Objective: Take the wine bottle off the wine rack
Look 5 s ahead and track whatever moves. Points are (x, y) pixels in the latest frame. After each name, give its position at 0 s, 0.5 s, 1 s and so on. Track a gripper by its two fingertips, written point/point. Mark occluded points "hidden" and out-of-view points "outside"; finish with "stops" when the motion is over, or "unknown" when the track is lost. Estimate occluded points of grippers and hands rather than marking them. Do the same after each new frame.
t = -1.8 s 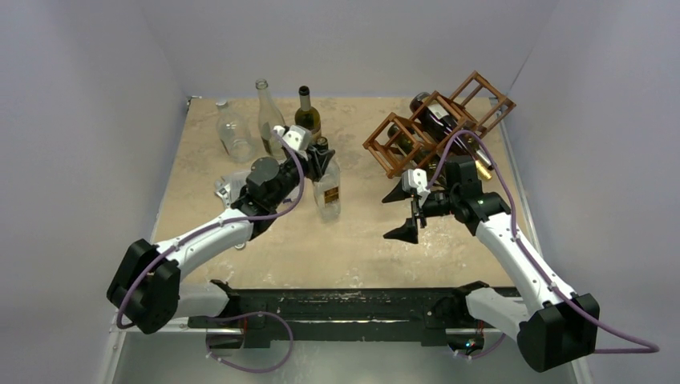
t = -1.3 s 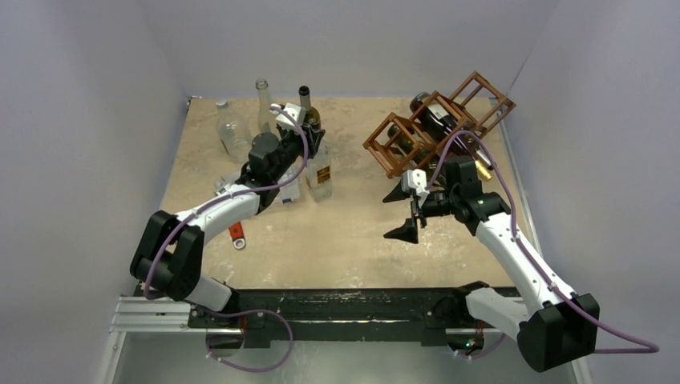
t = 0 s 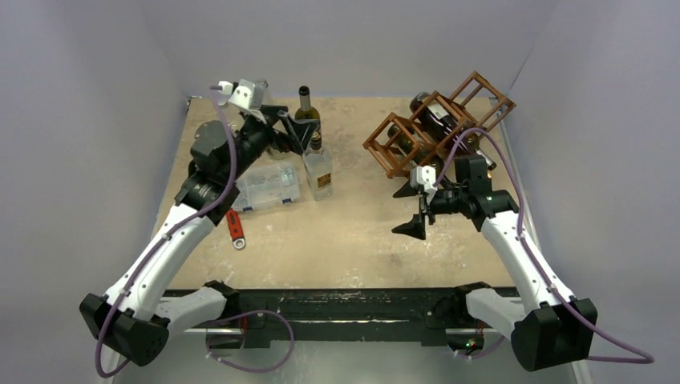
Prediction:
robot's left gripper: (288, 108)/(318, 120) (272, 130)/(292, 129) (267, 147)/(282, 142) (268, 145)/(286, 141) (299, 170)/(320, 192) (304, 173)/(323, 198) stops
robot's right gripper: (392, 230)/(393, 197) (401, 220)/(406, 187) (408, 213)/(417, 184) (410, 212)/(418, 183) (426, 183)/(445, 155) (453, 159)/(478, 140) (460, 161)/(479, 143) (457, 159)/(472, 144) (453, 163)/(467, 149) (453, 163)/(464, 152) (453, 161)/(463, 153)

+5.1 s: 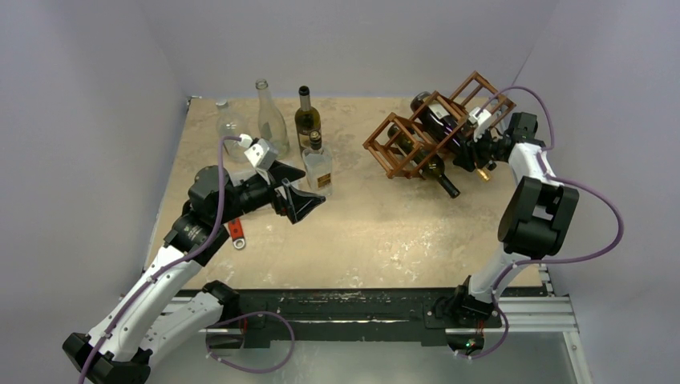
dark red wine bottle with gold foil: (446, 129) (452, 138) (455, 144) (456, 145) (457, 146) (457, 146) stops
robot's left gripper: (305, 173)/(324, 196) (305, 173)/(324, 196) (305, 172)/(324, 196) (305, 172)/(324, 196) (305, 172)/(324, 196) (304, 172)/(324, 196) (304, 172)/(324, 196) (305, 172)/(324, 196) (305, 172)/(325, 196) (310, 172)/(328, 195) (376, 174)/(393, 184)
robot's right gripper: (453, 161)/(463, 153) (456, 168)/(467, 161) (458, 173)/(470, 167) (458, 175)/(470, 171) (462, 176)/(476, 173) (463, 177)/(478, 174) (463, 177)/(477, 173) (461, 174)/(474, 170) stops

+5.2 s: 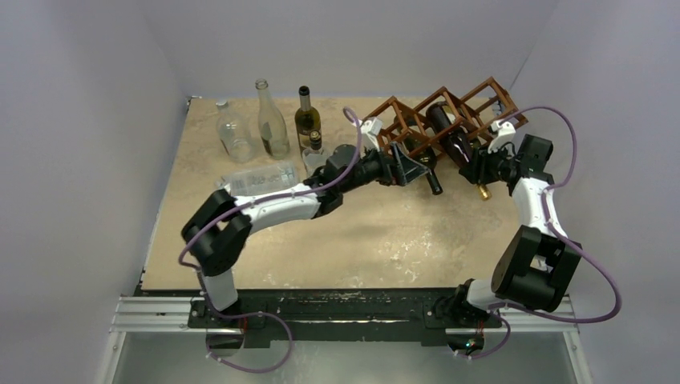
dark red wine bottle with gold foil: (455, 142) (455, 142) (456, 145) (458, 149) (459, 151) (459, 153) stops
robot's left gripper: (406, 166)/(426, 169) (434, 153)/(456, 145) (435, 162)/(458, 151) (440, 156)/(462, 143) (443, 151)/(464, 136) (442, 154)/(463, 139) (439, 158)/(462, 145) (442, 170)/(470, 163) (447, 163)/(474, 154) (446, 170)/(472, 160) (450, 169)/(471, 160)
robot's right gripper: (460, 170)/(472, 168) (460, 170)/(472, 168) (460, 171)/(472, 169) (462, 172)/(474, 169) (461, 180)/(473, 177) (461, 181)/(473, 178) (460, 182)/(472, 180) (460, 182)/(472, 180) (460, 182)/(472, 180) (459, 184)/(470, 181) (457, 187)/(468, 184)

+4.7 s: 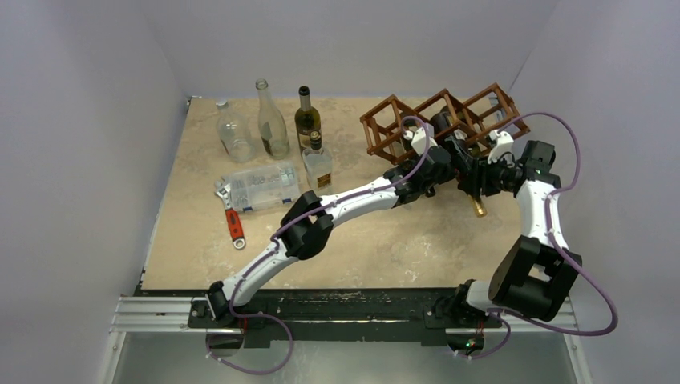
dark red wine bottle with gold foil: (457, 157) (458, 159) (461, 163) (462, 169) (462, 173) (462, 176) (462, 180) (463, 186) (464, 192) (461, 200) (457, 207)
green wine bottle with silver neck: (462, 140) (461, 141) (461, 141) (461, 142) (460, 144) (460, 146) (459, 147) (459, 147) (459, 147) (457, 150) (455, 152)
robot's left gripper: (447, 171)/(472, 161) (450, 169)/(471, 161) (454, 169)/(476, 160) (456, 173)/(478, 164) (456, 178)/(477, 168) (456, 180)/(477, 170) (458, 184)/(478, 173) (459, 190)/(479, 178) (459, 196)/(479, 183) (455, 209)/(473, 191) (451, 215)/(469, 196)
robot's right gripper: (458, 185)/(469, 182) (457, 187)/(469, 184) (461, 187)/(473, 184) (463, 192)/(476, 188) (463, 198)/(476, 193) (464, 200)/(477, 195) (465, 204)/(478, 199) (467, 209)/(481, 203) (468, 215)/(482, 208) (468, 222)/(481, 215) (466, 226)/(478, 218)

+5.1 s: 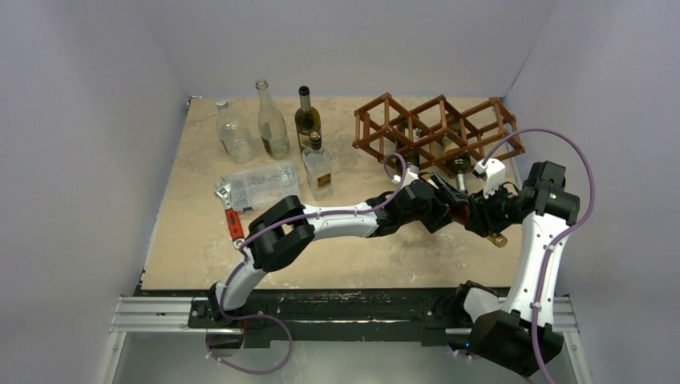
dark red wine bottle with gold foil: (457, 208) (455, 212) (453, 217) (445, 220) (437, 224) (428, 225) (420, 225) (413, 220) (427, 218) (438, 215) (433, 216)
robot's left gripper: (451, 216)/(469, 197) (452, 220)/(468, 199) (454, 226)/(469, 204) (448, 232)/(461, 209) (438, 234)/(448, 210) (428, 239)/(437, 213) (421, 239)/(428, 212) (414, 231)/(417, 204) (409, 223)/(411, 198) (407, 220)/(408, 194) (376, 234)/(390, 221)
robot's right gripper: (467, 226)/(478, 219) (469, 228)/(480, 220) (471, 232)/(482, 223) (465, 236)/(475, 225) (454, 237)/(462, 226) (446, 240)/(452, 227) (437, 236)/(442, 223) (426, 227)/(429, 213) (402, 210)/(402, 210) (419, 218)/(426, 197) (454, 228)/(464, 200)

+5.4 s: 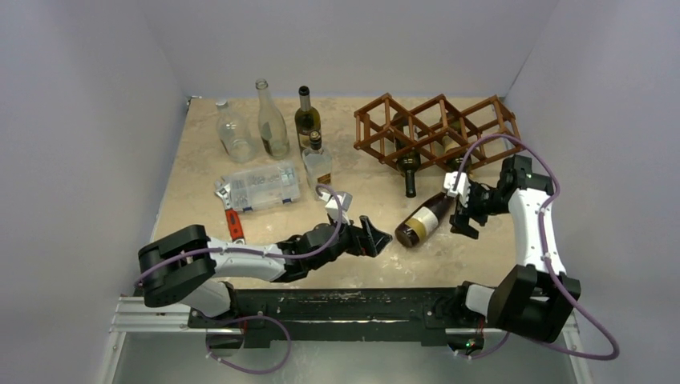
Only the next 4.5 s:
dark red wine bottle with gold foil: (429, 216) (439, 225) (451, 234) (473, 242) (493, 247) (491, 245) (488, 243) (486, 237) (479, 228) (465, 219)
robot's left gripper: (367, 230)/(390, 236) (389, 216)/(413, 232) (418, 216)/(441, 235) (429, 233)/(451, 252) (433, 235)/(455, 253) (427, 238)/(448, 256) (419, 236)/(440, 255) (415, 232)/(436, 252) (408, 224)/(429, 246) (399, 220)/(417, 244)
robot's right gripper: (450, 230)/(456, 202) (441, 215)/(460, 197) (463, 197)/(486, 197) (480, 197)/(505, 210) (485, 203)/(511, 215) (489, 209)/(503, 215) (488, 205)/(496, 208) (499, 187)/(509, 190) (495, 175)/(506, 177) (468, 175)/(477, 174)

